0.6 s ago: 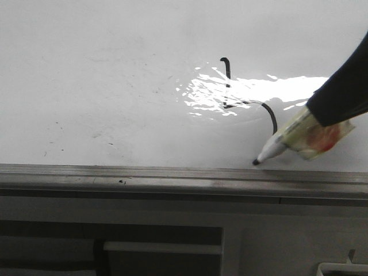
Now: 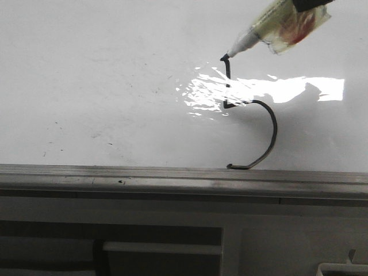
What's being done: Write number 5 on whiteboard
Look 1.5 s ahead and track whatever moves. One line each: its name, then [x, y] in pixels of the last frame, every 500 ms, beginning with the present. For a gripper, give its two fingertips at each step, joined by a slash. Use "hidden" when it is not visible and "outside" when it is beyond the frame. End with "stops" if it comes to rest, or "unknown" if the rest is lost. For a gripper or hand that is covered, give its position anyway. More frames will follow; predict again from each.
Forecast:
tape-wrapped marker: [273, 24] [267, 45] [275, 43] [277, 43]
robot gripper: [298, 5]/[303, 2] [273, 31]/[279, 28] [281, 29]/[287, 26] [282, 29]/[288, 26]

